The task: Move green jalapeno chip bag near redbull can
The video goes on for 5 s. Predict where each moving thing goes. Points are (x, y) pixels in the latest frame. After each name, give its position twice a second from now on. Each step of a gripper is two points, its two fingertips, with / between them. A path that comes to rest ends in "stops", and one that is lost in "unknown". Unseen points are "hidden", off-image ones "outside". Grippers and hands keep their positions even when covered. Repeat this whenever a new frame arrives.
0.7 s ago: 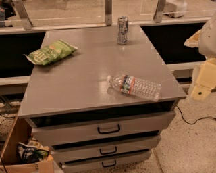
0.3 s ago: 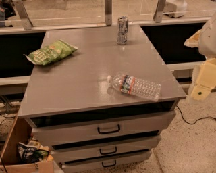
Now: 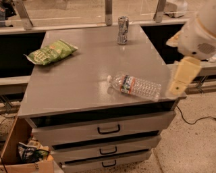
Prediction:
green jalapeno chip bag: (52, 52) (52, 52) (52, 52) (52, 52) (52, 52) (52, 52) (51, 51) (51, 50) (50, 48) (56, 45) (67, 40)
robot gripper: (171, 97)/(167, 44) (134, 80)/(134, 34) (114, 71)/(117, 30) (101, 68)/(105, 29) (80, 66)/(86, 30) (67, 64)/(74, 35) (61, 61)/(67, 39) (58, 58)/(62, 42) (55, 55)/(57, 45) (62, 49)/(63, 43) (73, 43)/(74, 37)

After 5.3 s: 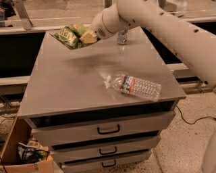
green jalapeno chip bag: (75, 36) (97, 41) (109, 43) (116, 44) (120, 44) (123, 44) (126, 44) (125, 43) (125, 42) stops
robot gripper: (81, 40)/(82, 34) (103, 44)/(104, 38) (114, 46)/(115, 40) (121, 46)/(121, 40) (125, 45)/(126, 40) (128, 45)/(129, 39) (131, 45)/(132, 39) (130, 46)/(131, 37) (129, 52)/(132, 34) (130, 55)/(137, 29) (137, 54)/(146, 27)

